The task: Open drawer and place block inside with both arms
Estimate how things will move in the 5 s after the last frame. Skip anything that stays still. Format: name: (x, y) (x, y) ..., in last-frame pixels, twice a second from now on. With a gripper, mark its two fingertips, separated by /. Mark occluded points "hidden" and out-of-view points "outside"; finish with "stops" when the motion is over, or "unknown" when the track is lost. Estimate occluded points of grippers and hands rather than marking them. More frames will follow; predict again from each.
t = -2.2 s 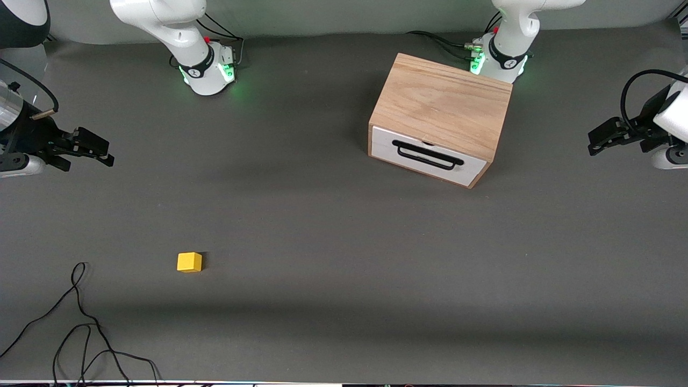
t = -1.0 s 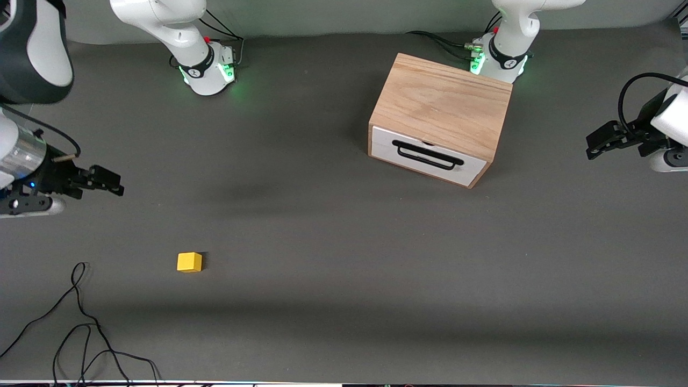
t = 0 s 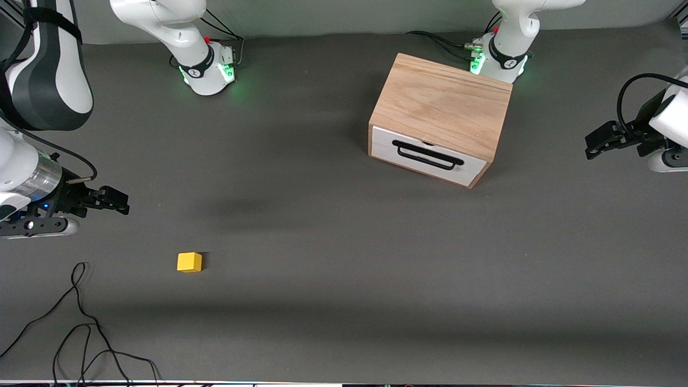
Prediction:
robot's left gripper: (590, 155)/(638, 152) (587, 156)/(634, 150) (520, 163)/(555, 142) (454, 182)/(476, 154) (426, 187)/(444, 160) (423, 185)/(440, 159) (419, 183)/(436, 158) (417, 183)/(433, 159) (418, 181)/(430, 164) (419, 186)/(422, 183) (418, 190)/(421, 186)
robot's right gripper: (87, 213)/(126, 211) (83, 220)/(123, 218) (97, 237)/(135, 235) (102, 259)/(139, 257) (107, 268)/(144, 265) (136, 270)/(169, 268) (162, 272)/(192, 270) (168, 270)/(197, 267) (173, 265)/(201, 264) (178, 265)/(200, 264) (181, 266)/(197, 265)

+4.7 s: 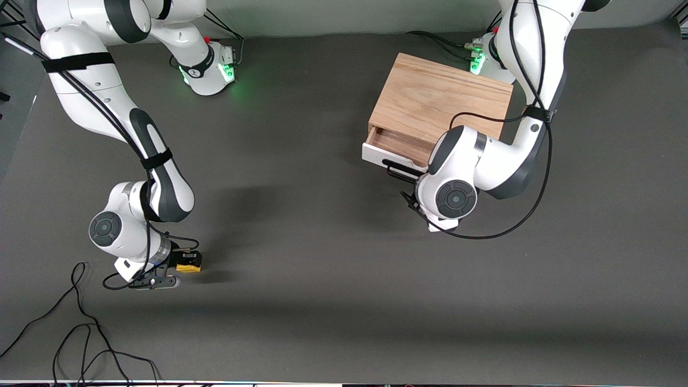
yellow block: (189, 262) (190, 260) (185, 254) (177, 238) (197, 212) (272, 177) (359, 155) hidden hidden hidden hidden
robot's left gripper: (419, 187)/(421, 184) (419, 192)/(422, 188) (416, 221)/(423, 209) (421, 233)/(440, 204) (500, 181)/(533, 155) (577, 161)/(619, 146) (576, 164)/(620, 157) (575, 150)/(621, 148) (576, 148)/(624, 148) (581, 155)/(630, 157) (579, 157)/(629, 159)
robot's right gripper: (181, 265)/(197, 264) (183, 266)/(199, 265) (178, 257)/(194, 255) (167, 240)/(185, 238) (188, 215)/(209, 214) (264, 173)/(286, 176) (348, 153)/(370, 155) (380, 156)/(399, 158) (383, 157)/(401, 159) (386, 160)/(404, 163) (388, 162)/(406, 165)

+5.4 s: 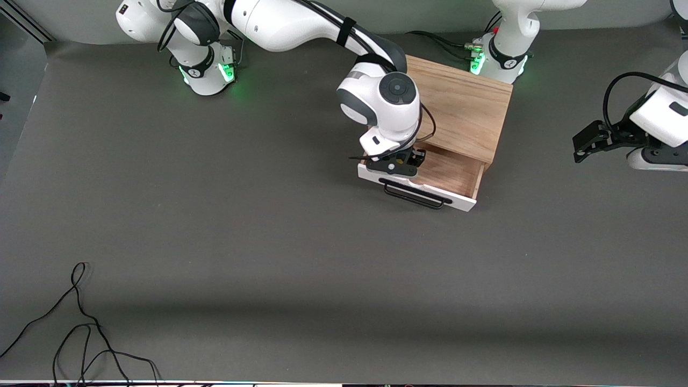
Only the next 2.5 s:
robot's right gripper: (389, 165)/(407, 168) (384, 162)/(416, 166) (322, 169)/(359, 173) (190, 192)/(227, 200) (91, 184)/(127, 189) (76, 183)/(115, 182)

